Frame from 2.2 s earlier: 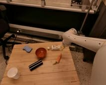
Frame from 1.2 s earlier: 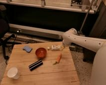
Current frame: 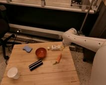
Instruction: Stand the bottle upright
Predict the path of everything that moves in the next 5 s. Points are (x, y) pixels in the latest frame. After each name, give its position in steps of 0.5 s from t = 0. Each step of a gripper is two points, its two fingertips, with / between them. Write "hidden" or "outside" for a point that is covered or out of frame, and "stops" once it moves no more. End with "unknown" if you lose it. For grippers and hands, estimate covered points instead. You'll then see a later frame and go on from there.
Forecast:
robot's right gripper: (60, 49)/(68, 43) (58, 46)/(63, 38) (53, 50)/(55, 40) (54, 49)/(54, 39) (54, 48)/(53, 38) (51, 48)/(50, 39) (50, 50)/(48, 41) (49, 51)/(48, 42) (49, 51)/(48, 42) (49, 49)/(48, 41) (50, 47)/(49, 39)

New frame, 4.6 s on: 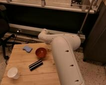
clear plastic bottle with white cap: (56, 48) (56, 48) (56, 48) (56, 48) (56, 48) (56, 48) (56, 48) (56, 47) (56, 46) (57, 45) (57, 44)
robot's right gripper: (49, 48)/(49, 40) (50, 47)/(50, 38) (51, 48)/(51, 39) (49, 49)/(49, 41) (49, 52)/(48, 43) (49, 51)/(48, 45) (49, 48)/(49, 46) (49, 47)/(49, 46) (50, 45)/(50, 45) (50, 43)/(50, 42) (49, 42)/(49, 41)

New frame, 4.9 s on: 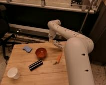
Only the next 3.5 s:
clear plastic bottle with white cap: (57, 44) (55, 44) (54, 45) stops
robot's right gripper: (49, 42)/(49, 41) (48, 41)/(48, 40) (48, 40)/(48, 40) (49, 39)/(49, 39) (49, 40)/(49, 39) (50, 42)/(49, 39) (51, 44)/(48, 37) (52, 45)/(49, 37)

